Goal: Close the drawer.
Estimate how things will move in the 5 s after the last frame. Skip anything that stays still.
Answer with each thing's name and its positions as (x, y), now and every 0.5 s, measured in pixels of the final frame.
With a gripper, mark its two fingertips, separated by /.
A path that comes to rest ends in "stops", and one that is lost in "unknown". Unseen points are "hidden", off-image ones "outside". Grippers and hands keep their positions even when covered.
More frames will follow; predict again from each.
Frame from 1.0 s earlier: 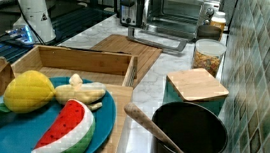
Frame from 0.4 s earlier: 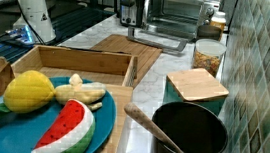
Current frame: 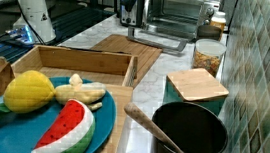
black robot gripper: (130, 12)/(129, 10) (125, 16)/(125, 14) (121, 20)/(121, 18) (116, 26)/(116, 24) (111, 35)/(112, 33) (106, 44)/(108, 41) (100, 48)/(102, 46) (94, 51)/(96, 49) (89, 55)/(91, 53) (79, 66)/(81, 64) (66, 78)/(69, 75)

